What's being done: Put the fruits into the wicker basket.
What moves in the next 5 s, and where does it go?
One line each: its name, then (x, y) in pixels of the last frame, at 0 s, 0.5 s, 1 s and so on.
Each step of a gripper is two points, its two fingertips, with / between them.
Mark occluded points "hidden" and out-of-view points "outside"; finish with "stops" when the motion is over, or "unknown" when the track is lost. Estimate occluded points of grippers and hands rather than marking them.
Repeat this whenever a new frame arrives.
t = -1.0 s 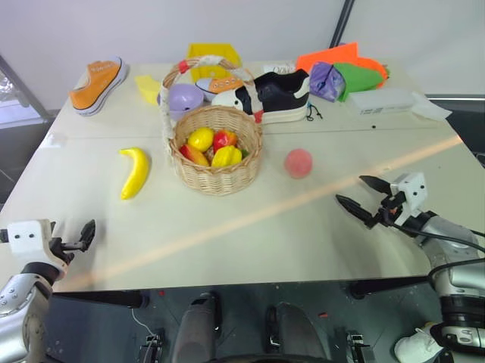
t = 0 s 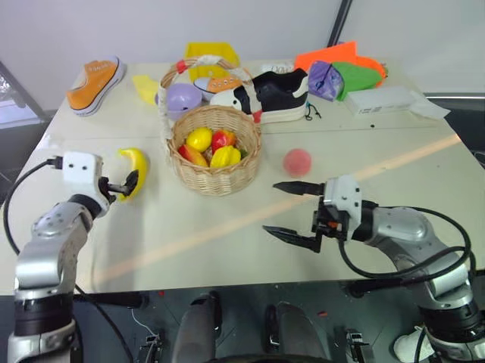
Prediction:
yellow banana: (136, 172) (136, 172) (93, 158) (220, 138) (216, 135) (214, 144) (214, 144) (206, 146) (203, 146) (203, 146) (239, 129)
pink peach: (297, 163) (297, 163) (297, 163) (297, 163) (297, 163) (297, 162) (296, 158) (216, 123) (220, 146) (220, 146) (252, 133)
wicker basket: (213, 138) (213, 138) (213, 138) (213, 138) (213, 138) (213, 138) (213, 138) (213, 138) (213, 138) (213, 138) (250, 119)
left gripper: (101, 169)/(137, 170) (124, 172)/(145, 174) (86, 163)/(107, 164) (205, 146)/(223, 159) (210, 135)/(229, 152) (219, 146)/(235, 172) (221, 157)/(238, 186) (161, 152)/(183, 173) (164, 150)/(186, 171) (174, 147)/(196, 169) (174, 150)/(196, 171)
right gripper: (262, 226)/(272, 185) (251, 224)/(262, 181) (249, 222)/(261, 178) (249, 204)/(261, 162) (265, 186)/(284, 155) (284, 161)/(309, 145) (283, 160)/(305, 147) (201, 133)/(227, 107) (219, 140)/(246, 107) (231, 110)/(246, 92) (293, 98)/(298, 86)

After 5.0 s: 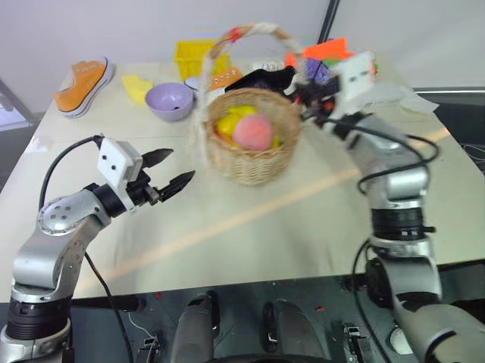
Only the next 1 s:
yellow banana: (239, 129) (356, 129) (356, 133)
pink peach: (252, 133) (368, 132) (367, 141)
wicker basket: (250, 119) (364, 123) (367, 128)
left gripper: (174, 150)/(196, 171) (188, 146)/(208, 167) (173, 160)/(193, 178)
right gripper: (293, 98)/(298, 86) (413, 118)/(421, 104) (404, 147)/(440, 135)

